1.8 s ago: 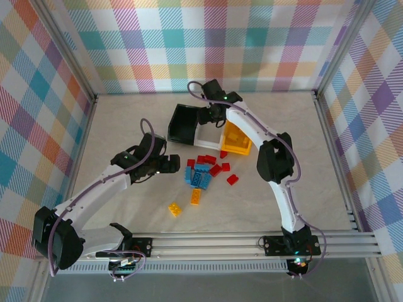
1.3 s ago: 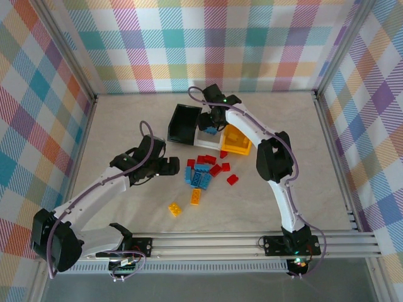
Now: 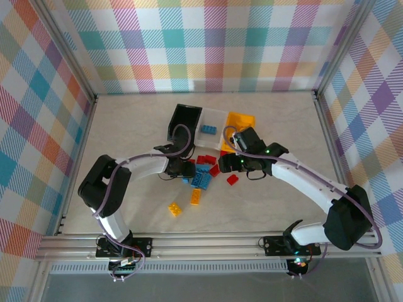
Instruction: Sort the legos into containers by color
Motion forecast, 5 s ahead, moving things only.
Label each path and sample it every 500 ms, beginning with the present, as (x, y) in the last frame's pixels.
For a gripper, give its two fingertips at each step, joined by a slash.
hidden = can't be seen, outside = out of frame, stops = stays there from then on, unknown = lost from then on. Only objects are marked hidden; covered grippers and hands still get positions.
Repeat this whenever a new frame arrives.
blue lego brick: (186, 175) (183, 173) (193, 147) (206, 129) (212, 127) stops
robot's left gripper: (181, 173)/(191, 173) (181, 173)/(186, 173) (189, 139)/(194, 139) (209, 123)/(213, 124) (210, 122)/(218, 124) (196, 131)/(208, 134) (177, 164)/(190, 167) (184, 174)/(197, 176) (187, 176)/(200, 179) (188, 174)/(198, 177) (188, 175)/(193, 176)
robot's right gripper: (222, 165)/(238, 163) (223, 167)/(239, 165) (227, 175)/(243, 173) (228, 178)/(243, 176) (229, 180)/(244, 179) (226, 183)/(241, 181) (221, 185)/(236, 183) stops

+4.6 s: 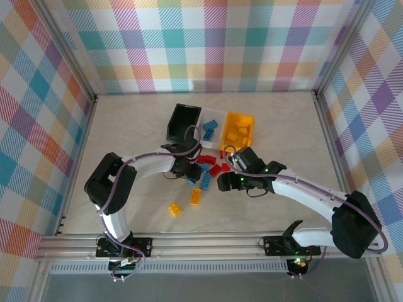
blue lego brick: (193, 177) (189, 178) hidden hidden hidden hidden hidden hidden (214, 127) stops
robot's left gripper: (188, 174)/(196, 176) (186, 176)/(191, 177) (184, 166)/(188, 167) (207, 130)/(211, 132) (209, 122)/(216, 125) (206, 125)/(215, 129) (188, 151)/(200, 155) (191, 172)/(203, 177) (197, 179)/(209, 184) (200, 179)/(211, 184) (203, 179)/(209, 182)
robot's right gripper: (220, 184)/(235, 182) (220, 184)/(235, 182) (220, 183)/(235, 181) (222, 182)/(237, 180) (226, 184)/(242, 181) (227, 184)/(242, 181) (227, 182)/(243, 180) stops

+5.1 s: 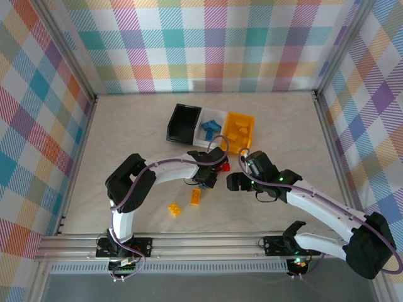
blue lego brick: (205, 181) (193, 164) (182, 147) (191, 129) (204, 125) (212, 130) (215, 135) (215, 136) hidden hidden hidden
robot's left gripper: (203, 179)/(208, 182) (196, 173)/(202, 175) (179, 151)/(185, 152) (189, 126)/(195, 127) (202, 123)/(208, 124) (206, 124)/(214, 125) (205, 125)/(216, 127) (170, 140)/(184, 140) (147, 159)/(161, 155) (146, 163)/(160, 158) (145, 163)/(159, 158)
robot's right gripper: (229, 182)/(245, 180) (229, 182)/(245, 181) (225, 184)/(241, 183) (223, 183)/(239, 182) (223, 183)/(239, 182) (224, 183)/(240, 182) (224, 183)/(239, 181) (202, 176)/(216, 170) (191, 168)/(202, 159) (194, 165)/(205, 156) (195, 165)/(205, 157)

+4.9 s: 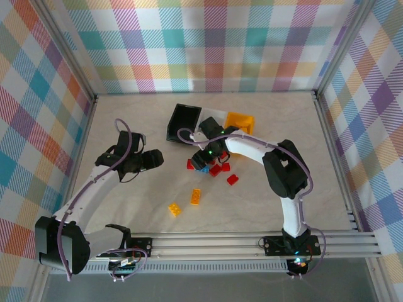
robot's right gripper: (195, 165)/(205, 157) (196, 170)/(206, 161) (195, 172)/(204, 163) (193, 175)/(202, 164) (197, 172)/(206, 162) (196, 168)/(206, 159) (197, 175)/(207, 164) (202, 176)/(212, 167) (197, 171)/(207, 162) (200, 170)/(205, 165) (201, 171)/(205, 167)

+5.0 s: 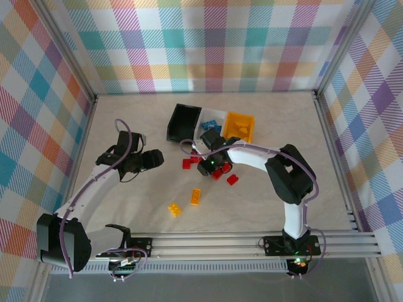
blue lego brick: hidden (205, 158) hidden (209, 127) (206, 129) (204, 132) stops
red lego brick: (186, 164) (186, 164) (186, 164) (186, 164) hidden hidden hidden hidden hidden (185, 129) hidden
robot's left gripper: (146, 163)/(160, 159) (146, 163)/(160, 159) (151, 167)/(164, 163) (161, 171)/(175, 169) (175, 176)/(189, 176) (179, 168)/(192, 169) (180, 167)/(186, 167) (178, 159)/(184, 160) (176, 121)/(182, 121) (178, 124)/(188, 124) (177, 125)/(188, 125)
robot's right gripper: (201, 171)/(205, 167) (202, 154)/(206, 152) (205, 123)/(209, 122) (204, 121)/(212, 120) (208, 122)/(218, 120) (224, 134)/(234, 132) (229, 148)/(238, 146) (228, 155)/(237, 154) (226, 167)/(235, 166) (230, 172)/(239, 171) (233, 177)/(244, 175)

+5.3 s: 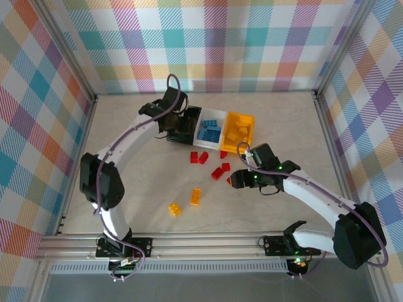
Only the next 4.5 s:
red lego brick: (194, 157) (194, 157) (194, 157) (194, 157) (194, 157) (194, 157) (193, 157) (184, 159) (181, 168) (181, 168)
red lego brick: (232, 180) (232, 180) (232, 180) (230, 181) hidden hidden hidden (196, 133) (191, 119) (185, 124)
robot's left gripper: (177, 126)/(191, 127) (170, 157)/(184, 158) (167, 160)/(182, 161) (165, 161)/(180, 162) (175, 165)/(189, 165) (187, 158)/(199, 158) (191, 155)/(198, 155) (181, 158)/(188, 157) (173, 166)/(184, 166) (174, 166)/(184, 165)
robot's right gripper: (233, 182)/(246, 180) (230, 183)/(244, 180) (223, 180)/(236, 176) (226, 182)/(234, 179) (225, 173)/(233, 170) (217, 152)/(226, 150) (208, 139)/(217, 138) (193, 132)/(202, 131) (187, 117)/(195, 118) (184, 113)/(194, 114)

